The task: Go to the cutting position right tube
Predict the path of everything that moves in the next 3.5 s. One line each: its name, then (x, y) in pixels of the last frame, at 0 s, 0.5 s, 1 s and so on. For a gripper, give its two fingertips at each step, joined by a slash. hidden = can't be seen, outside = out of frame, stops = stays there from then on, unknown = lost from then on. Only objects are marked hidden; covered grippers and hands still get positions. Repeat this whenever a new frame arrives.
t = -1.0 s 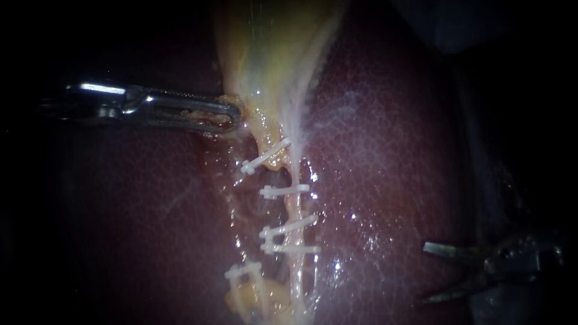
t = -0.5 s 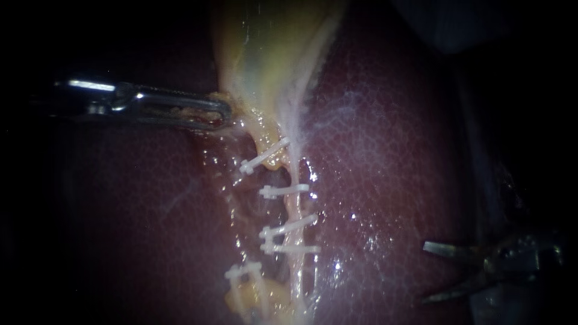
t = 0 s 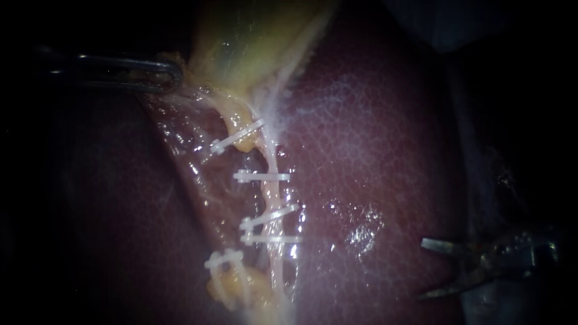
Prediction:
right gripper: (422, 242)/(419, 297) (385, 228)/(383, 280) (338, 205)/(338, 251) (317, 187)/(303, 219) (303, 194)/(286, 223) (289, 200)/(268, 227) (276, 197)/(260, 213) (269, 198)/(254, 216)

